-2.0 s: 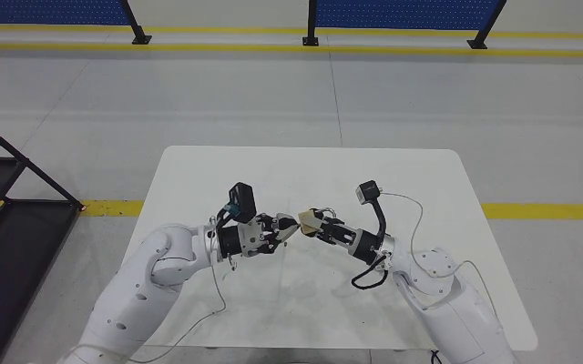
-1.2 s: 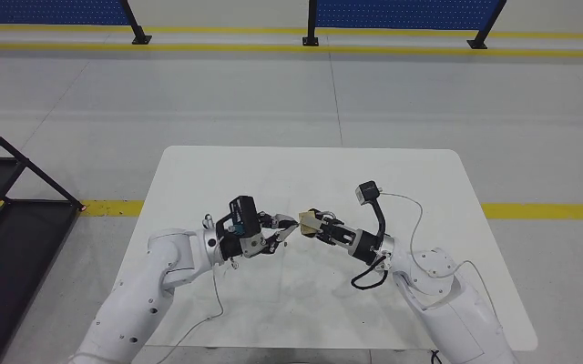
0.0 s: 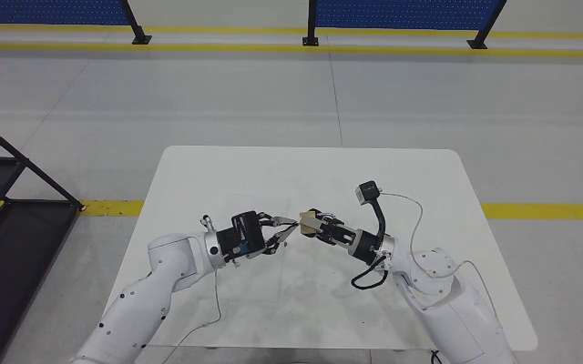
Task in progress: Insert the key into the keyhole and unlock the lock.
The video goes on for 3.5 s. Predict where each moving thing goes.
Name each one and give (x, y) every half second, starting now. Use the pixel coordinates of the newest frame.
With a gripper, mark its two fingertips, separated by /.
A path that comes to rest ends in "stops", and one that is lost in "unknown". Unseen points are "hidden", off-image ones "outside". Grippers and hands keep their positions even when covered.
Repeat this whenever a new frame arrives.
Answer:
brass padlock: (314, 223) (314, 224) (314, 223) (318, 231) (321, 248) (319, 254) stops
small silver key: (299, 224) (298, 225) (298, 224) (302, 232) (309, 249) (309, 256) stops
robot's left gripper: (299, 224)/(299, 225) (298, 225)/(299, 228) (258, 190)/(280, 253) (249, 190)/(274, 253) stops
robot's right gripper: (300, 220)/(300, 220) (300, 220)/(300, 220) (300, 220)/(300, 220) (305, 219)/(305, 219) (308, 249)/(308, 249) (310, 253)/(310, 253) (305, 251)/(317, 252) (298, 252)/(339, 251)

